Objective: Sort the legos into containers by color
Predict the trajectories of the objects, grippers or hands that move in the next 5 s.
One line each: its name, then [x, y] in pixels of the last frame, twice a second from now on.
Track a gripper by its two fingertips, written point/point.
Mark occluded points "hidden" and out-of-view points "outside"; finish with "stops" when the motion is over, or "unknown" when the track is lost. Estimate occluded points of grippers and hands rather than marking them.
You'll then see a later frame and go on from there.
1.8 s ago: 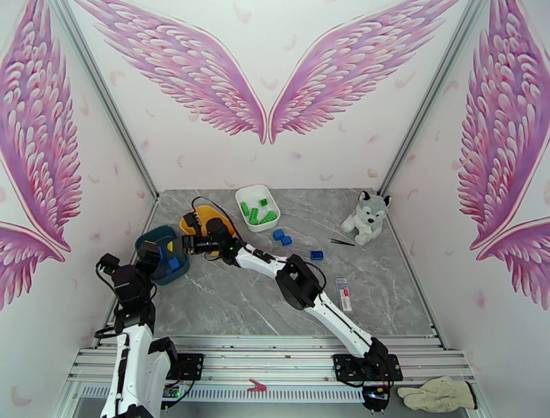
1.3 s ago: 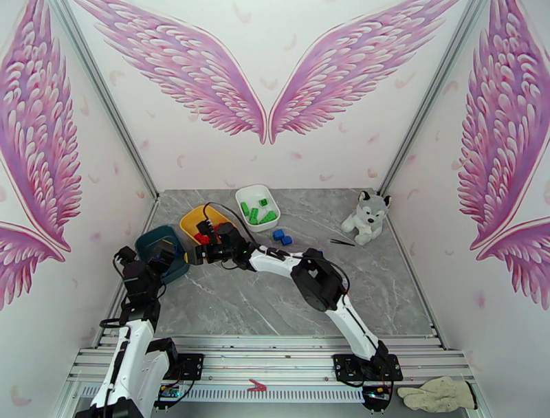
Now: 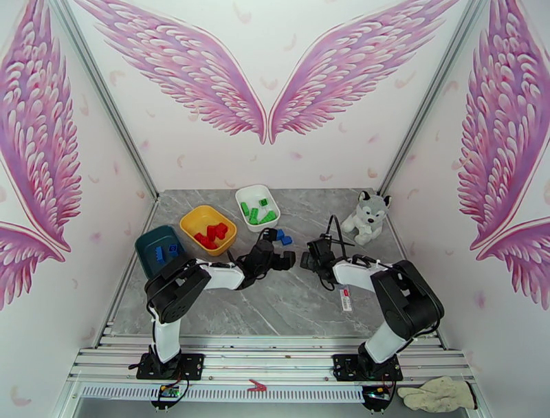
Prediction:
blue lego brick: hidden hidden hidden hidden hidden [230, 253] [189, 257] [173, 267] hidden [180, 262] [180, 262]
left gripper: [294, 261]/[294, 253] [290, 259]/[290, 251] [283, 255]/[282, 248] [274, 251]/[272, 243] [229, 237]/[223, 229] [186, 239]/[178, 233] [163, 237]/[152, 234] [169, 238]/[159, 235] [208, 241]/[201, 235] [244, 249]/[240, 242] [259, 251]/[257, 243]
right gripper: [301, 266]/[303, 256] [299, 259]/[303, 249] [299, 257]/[304, 247] [302, 255]/[305, 249] [278, 257]/[278, 250] [225, 252]/[226, 246] [185, 248]/[186, 242] [183, 247]/[184, 240] [217, 246]/[218, 238] [249, 249]/[250, 240] [265, 249]/[266, 238]

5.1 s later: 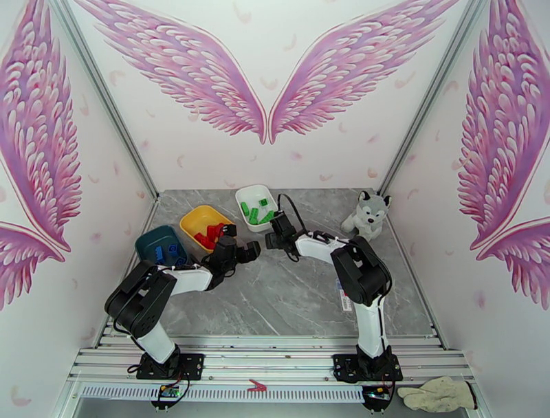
blue lego brick: hidden hidden hidden hidden hidden [210, 248] [176, 252] [160, 267] stops
left gripper: [260, 250]/[257, 243] [261, 249]/[259, 241] [262, 245]/[259, 237] [236, 241]/[231, 233] [210, 237]/[203, 229] [173, 237]/[163, 232] [151, 235]/[139, 233] [165, 236]/[155, 233] [218, 242]/[213, 237] [271, 248]/[271, 240] [290, 252]/[293, 244]
right gripper: [266, 248]/[266, 237] [268, 242]/[268, 231] [268, 238]/[268, 230] [261, 243]/[261, 235] [253, 247]/[253, 240] [207, 247]/[208, 241] [178, 248]/[179, 242] [190, 257]/[191, 250] [236, 258]/[238, 250] [283, 260]/[286, 251] [300, 261]/[303, 252]

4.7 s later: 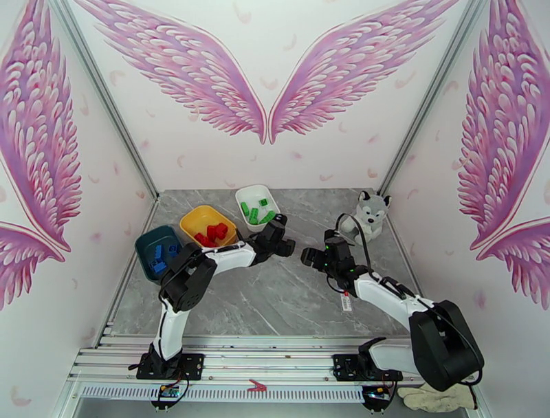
left gripper: [292, 250]/[294, 242] [289, 253]/[292, 245] [286, 257]/[289, 249] [284, 260]/[287, 252] [212, 243]/[209, 240] [172, 237]/[163, 236] [184, 237]/[163, 235] [196, 215]/[159, 219] [193, 218]/[156, 225] [191, 243]/[158, 250] [192, 242]/[159, 249]
right gripper: [302, 261]/[305, 251] [298, 261]/[301, 252] [295, 262]/[298, 253] [291, 263]/[294, 254] [263, 262]/[264, 253] [245, 261]/[246, 252] [249, 256]/[250, 247] [267, 240]/[268, 228] [303, 232]/[319, 225] [331, 242]/[366, 244] [329, 243]/[362, 244]

